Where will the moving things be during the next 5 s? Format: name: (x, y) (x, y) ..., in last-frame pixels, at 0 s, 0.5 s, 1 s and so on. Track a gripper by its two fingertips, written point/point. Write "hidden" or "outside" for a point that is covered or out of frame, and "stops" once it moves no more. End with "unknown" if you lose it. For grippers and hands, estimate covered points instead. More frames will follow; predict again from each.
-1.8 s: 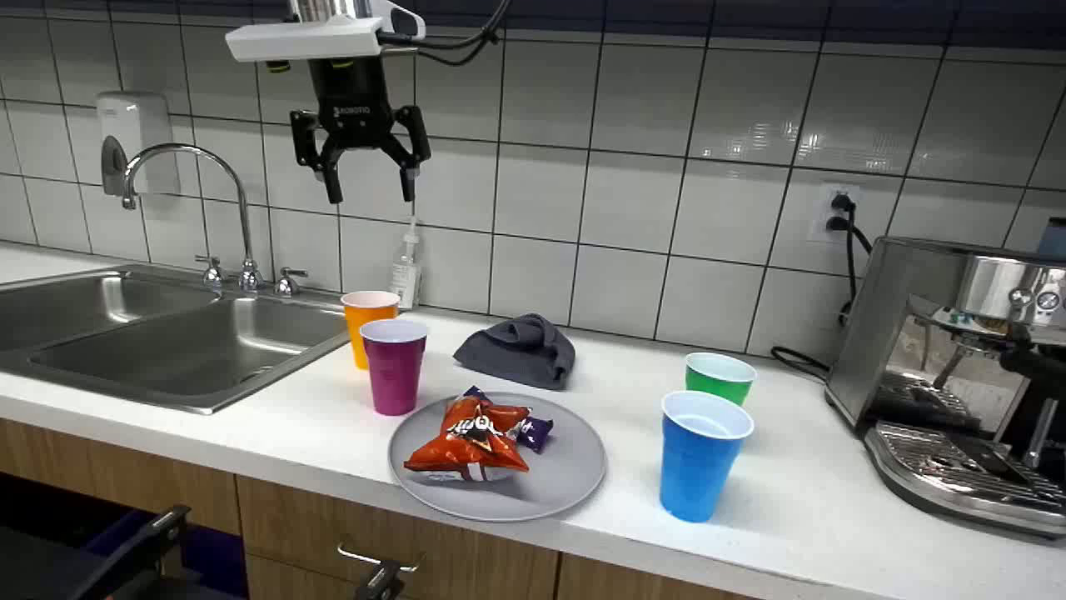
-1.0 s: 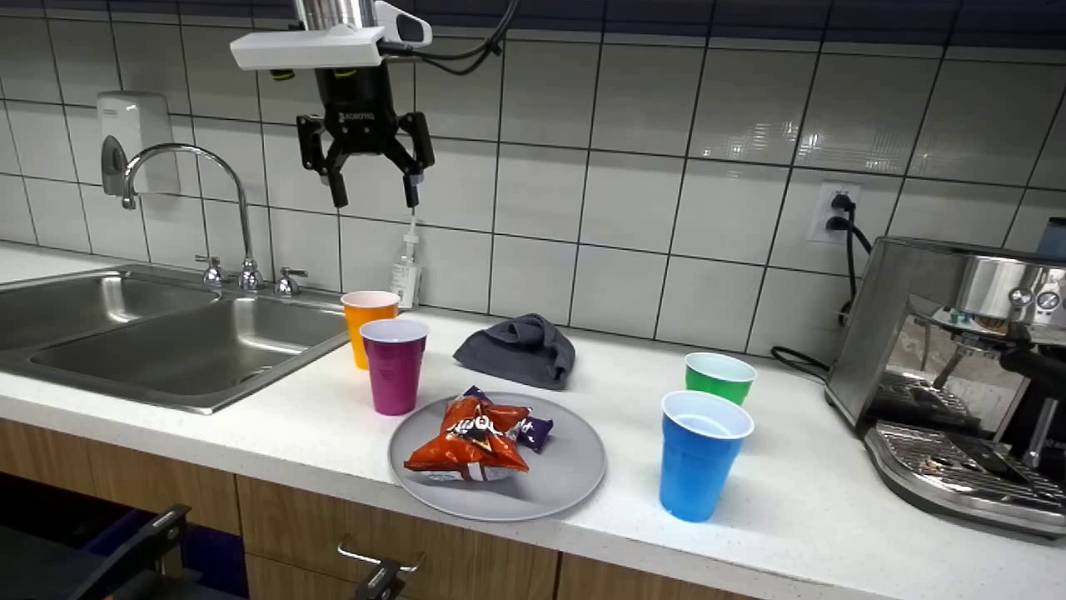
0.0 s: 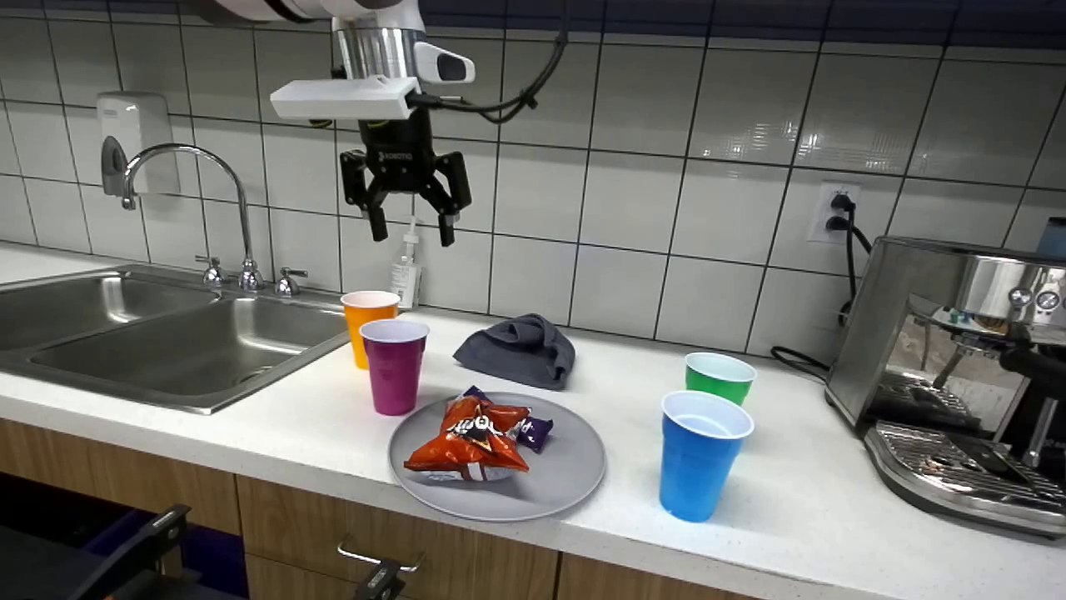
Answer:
gripper: (447, 243)/(383, 240) (462, 274)/(399, 269) (478, 299)/(414, 293) (484, 325)/(418, 318) (494, 351)/(426, 345) (490, 380)/(420, 373) (495, 393)/(426, 386) (499, 403)/(431, 396) (487, 412)/(450, 408) (470, 413)/(469, 413) (474, 401)/(474, 401)

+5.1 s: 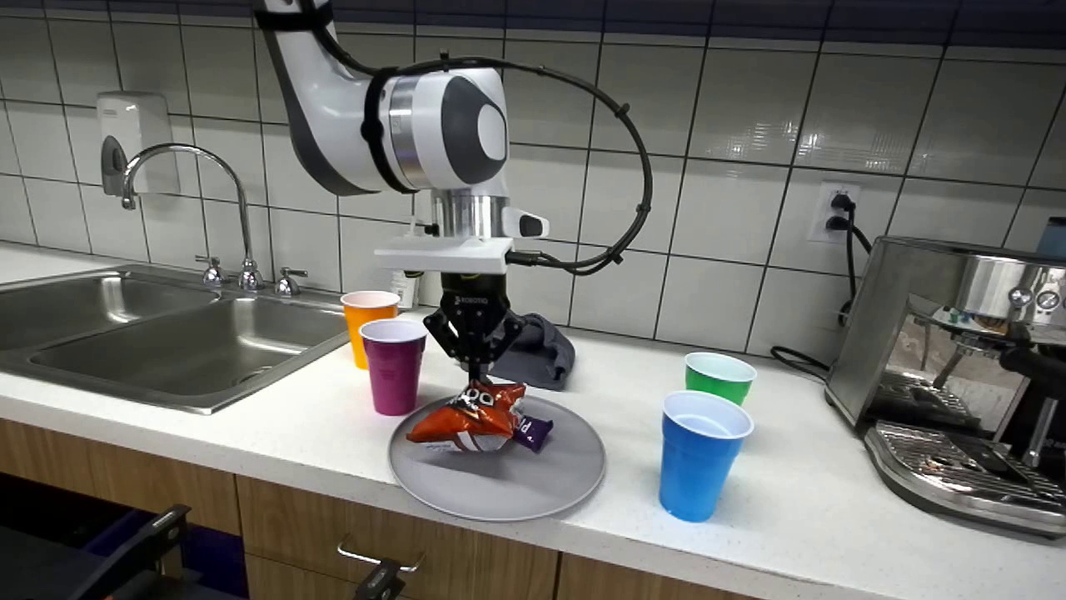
red Doritos chip bag: (471, 418) (487, 373) (505, 344) (524, 337) (558, 341) (585, 346) (599, 351) (613, 354) (618, 363) stops
gripper: (478, 391)/(477, 391) (492, 347)/(491, 347) (507, 318)/(507, 318) (525, 314)/(525, 314) (562, 318)/(561, 318) (587, 327)/(587, 327) (601, 334)/(600, 334) (615, 337)/(614, 337) (627, 342)/(626, 342) (639, 342)/(612, 339) (641, 335)/(596, 330)

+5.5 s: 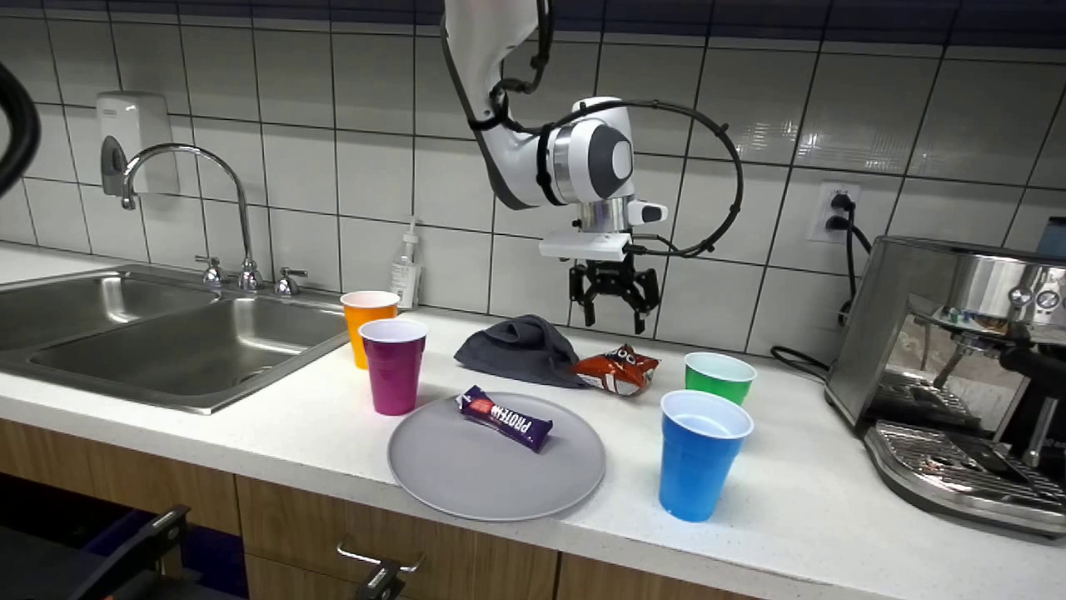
gripper: (639, 333)/(592, 327) (640, 347)/(592, 338) (623, 363)/(578, 350) (585, 390)/(553, 372) (544, 411)/(526, 389) (516, 423)/(510, 398) (497, 431)/(495, 404) (491, 434)/(493, 406) (490, 437)/(495, 409) (489, 441)/(495, 413) (491, 435)/(494, 423)

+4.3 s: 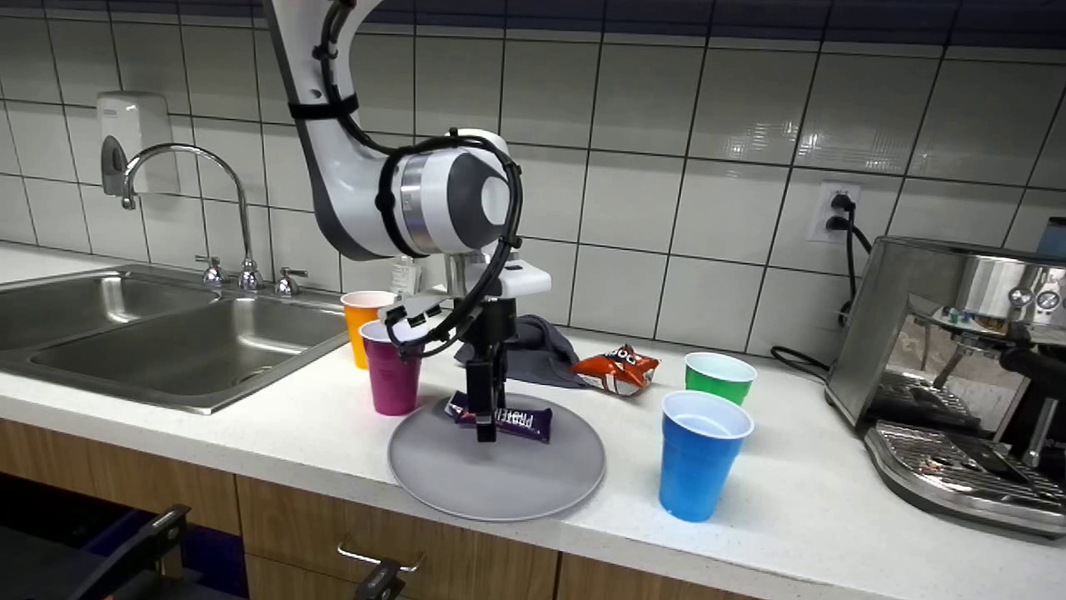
purple protein bar: (498, 417) (496, 422) (496, 424) (497, 419) (502, 396) (511, 363) (524, 344) (538, 328) (554, 327) (570, 329) (580, 336)
gripper: (490, 440)/(495, 411) (491, 438)/(494, 420) (493, 428)/(494, 423) (494, 426)/(495, 422) (501, 398)/(502, 394) (509, 365)/(509, 361) (522, 343)/(522, 339) (537, 330)/(536, 326) (555, 331)/(553, 328) (571, 328)/(568, 325) (583, 337)/(579, 334)

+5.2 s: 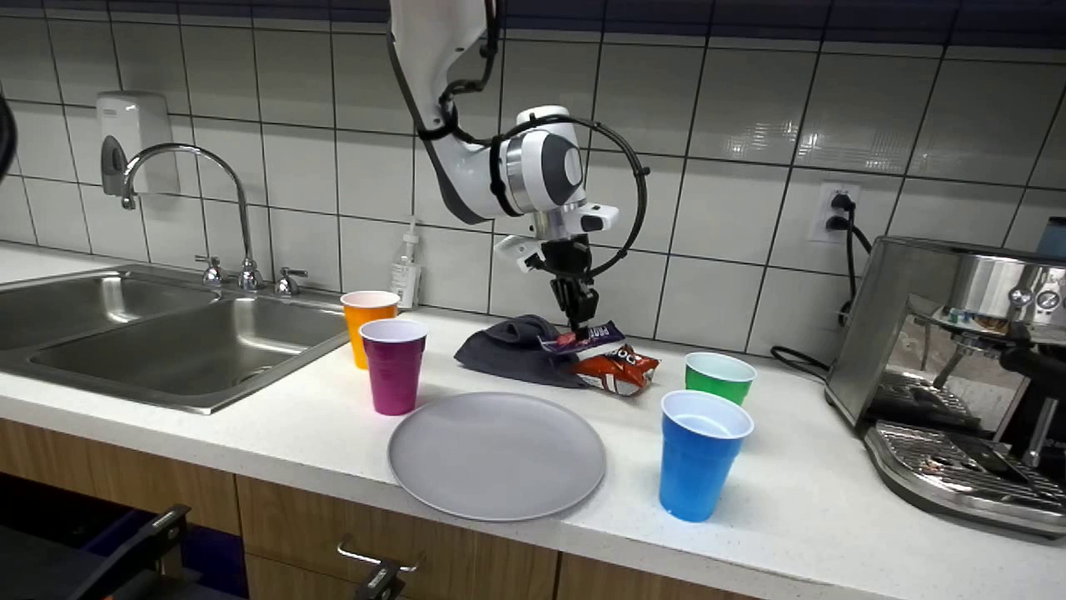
purple protein bar: (581, 340) (583, 345) (577, 361) stops
gripper: (583, 340)/(580, 338) (584, 344)/(580, 342) (591, 345)/(575, 337) (596, 339)/(569, 326) (601, 341)/(575, 328) (608, 344)/(582, 330) (613, 344)/(587, 328) (620, 342)/(596, 323) (638, 341)/(612, 321) (646, 343)/(620, 323) (673, 350)/(646, 326)

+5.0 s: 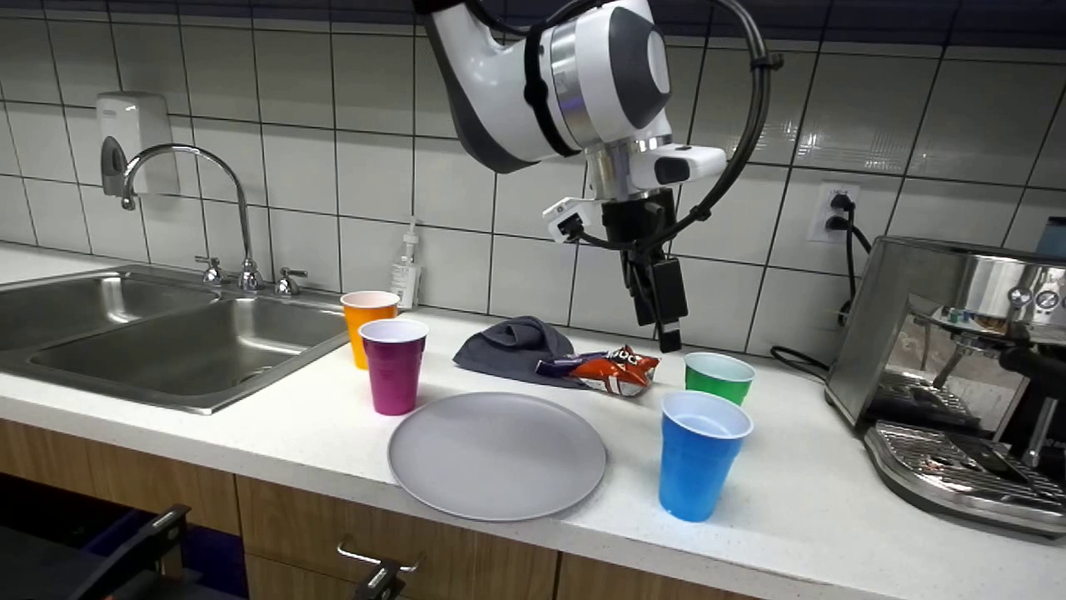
blue plastic cup: (701, 453) (701, 453) (701, 453) (701, 453) (701, 453) (701, 453) (699, 452) (694, 450) (688, 439) (680, 417) (668, 393)
gripper: (673, 350)/(646, 326) (700, 365)/(668, 339) (699, 382)/(661, 356) (701, 396)/(661, 370) (702, 411)/(661, 385) (696, 418)/(657, 390) (690, 418)/(668, 402) (679, 412)/(677, 411) (679, 408)/(677, 407) (671, 383)/(669, 382) (653, 356)/(651, 355)

